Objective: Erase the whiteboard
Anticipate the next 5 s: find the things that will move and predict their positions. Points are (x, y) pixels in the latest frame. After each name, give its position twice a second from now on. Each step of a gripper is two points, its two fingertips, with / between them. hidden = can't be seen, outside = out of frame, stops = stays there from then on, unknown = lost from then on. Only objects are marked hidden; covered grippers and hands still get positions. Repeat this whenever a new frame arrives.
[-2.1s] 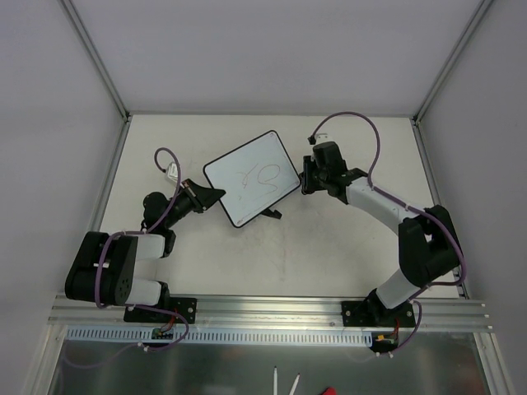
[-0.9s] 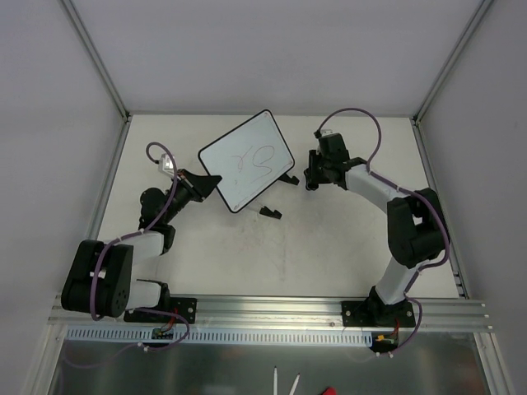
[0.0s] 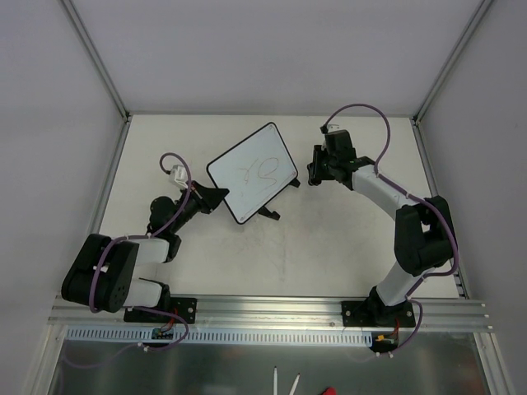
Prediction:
black-framed whiteboard: (254, 172) (262, 179) (262, 180) (261, 180) (256, 179) stops
small black eraser: (313, 174) (314, 183) (312, 184) (310, 185) (304, 190) (302, 189) (291, 170) (265, 170) (261, 164) (257, 165) (240, 180)
robot's left gripper: (227, 189)/(228, 189) (238, 200)/(238, 200) (238, 207)/(239, 207) (236, 205)/(237, 206) (230, 200)/(231, 200) (229, 201)/(230, 201) stops
robot's right gripper: (312, 172)/(318, 172) (312, 180)/(318, 180) (311, 180)/(316, 180) (307, 182)/(313, 182) (300, 187)/(305, 187) (304, 190)/(310, 190) (290, 164)/(296, 163) (262, 169)/(267, 167) (260, 162)/(265, 159) (255, 164)/(260, 161) (236, 179)/(241, 175)

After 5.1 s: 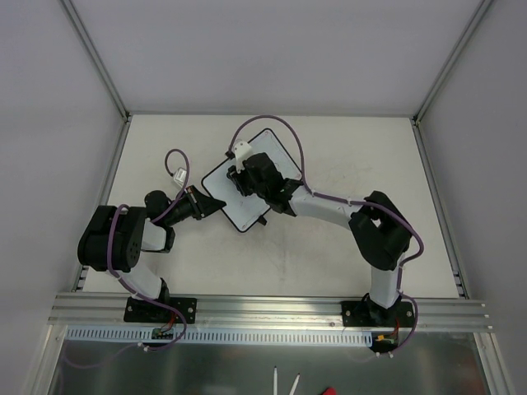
small black eraser: (238, 182) (233, 190) (232, 193) (243, 187) (255, 185) (254, 191) (241, 206) (237, 216) (245, 213) (254, 201) (270, 190)
robot's right gripper: (234, 181)/(239, 178) (226, 193)/(230, 189) (228, 191)/(232, 187) (243, 185)/(248, 183) (255, 180)/(261, 179) (250, 187)/(256, 185) (237, 203)/(242, 200) (233, 210)/(238, 207) (242, 210)/(247, 207) (252, 198)/(257, 197) (269, 188)/(274, 187)

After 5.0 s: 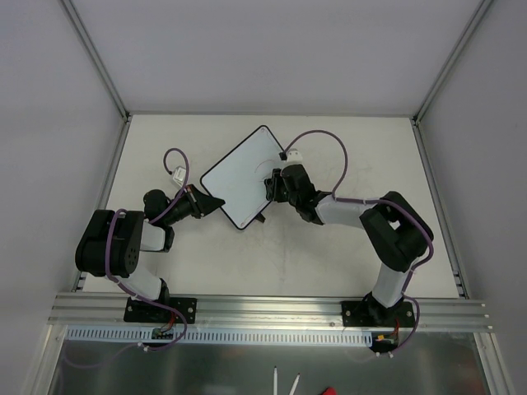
small black eraser: (271, 189) (275, 182) (277, 175) (267, 150) (258, 144) (253, 147) (250, 148) (252, 145) (262, 137) (269, 135) (273, 136)
robot's right gripper: (270, 187)/(275, 187) (275, 180)/(280, 180) (277, 174)/(282, 174) (271, 157)/(276, 157) (254, 134)/(259, 132) (250, 150)/(254, 147) (245, 152)/(249, 149) (253, 142)/(258, 140) (261, 137)/(265, 135) (271, 133)/(276, 131) (272, 132)/(277, 130)

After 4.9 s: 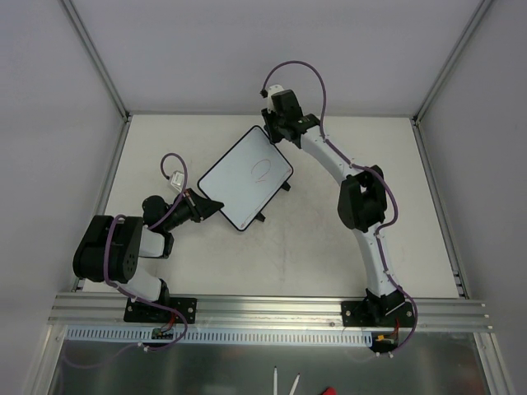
small black eraser: (271, 135) (279, 141) (291, 144) (283, 146) (263, 142) (254, 141) (253, 144) (251, 146) (243, 153) (240, 162) (246, 170)
robot's left gripper: (222, 203)/(223, 203) (221, 204)/(221, 204) (219, 207)/(223, 207) (217, 208)/(224, 207) (222, 212)/(224, 211) (226, 213)/(227, 212) (230, 214)/(230, 214) stops
robot's right gripper: (272, 133)/(277, 131) (279, 138)/(284, 136) (290, 141)/(296, 140) (282, 144)/(287, 142) (263, 141)/(268, 139) (254, 139)/(258, 137) (253, 142)/(258, 140) (251, 145)/(256, 142) (243, 152)/(248, 148) (237, 161)/(241, 157) (244, 170)/(249, 167)

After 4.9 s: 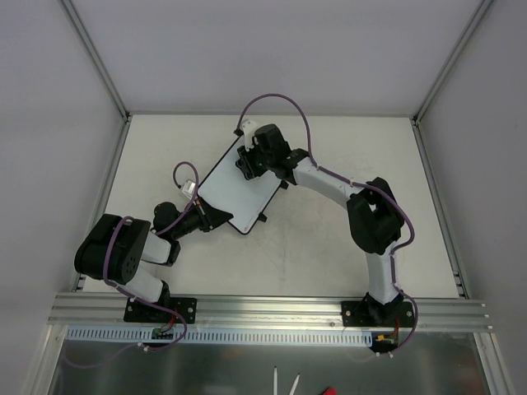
small black eraser: (245, 169) (253, 177) (257, 181) (253, 176) (247, 165) (246, 161) (254, 172) (257, 176) (251, 156) stops
robot's right gripper: (244, 169)/(248, 166) (251, 177)/(255, 174) (256, 180)/(261, 178) (251, 174)/(256, 172) (246, 163)/(251, 161) (245, 159)/(250, 157) (254, 173)/(259, 171) (257, 176)/(262, 175) (249, 152)/(254, 150) (250, 156)/(254, 154) (249, 157)/(254, 155)

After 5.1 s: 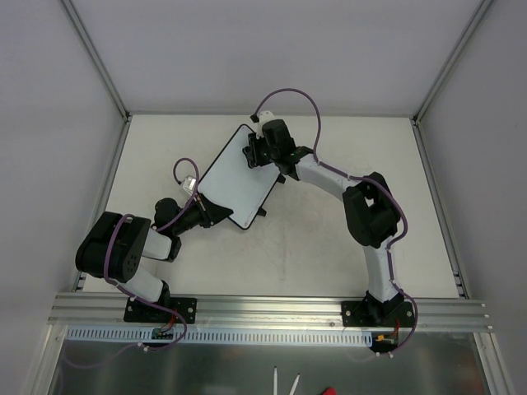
small black eraser: (249, 157) (258, 159) (272, 162) (267, 162) (260, 163) (252, 166) (244, 171) (244, 172) (252, 172) (266, 176) (272, 179)
robot's right gripper: (249, 157)/(254, 155) (257, 157)/(262, 157) (271, 161)/(276, 162) (268, 161)/(273, 161) (258, 162)/(263, 161) (248, 165)/(253, 163) (240, 174)/(244, 171) (243, 172)/(247, 171) (252, 170)/(257, 171) (267, 175)/(272, 176) (272, 182)/(277, 183)

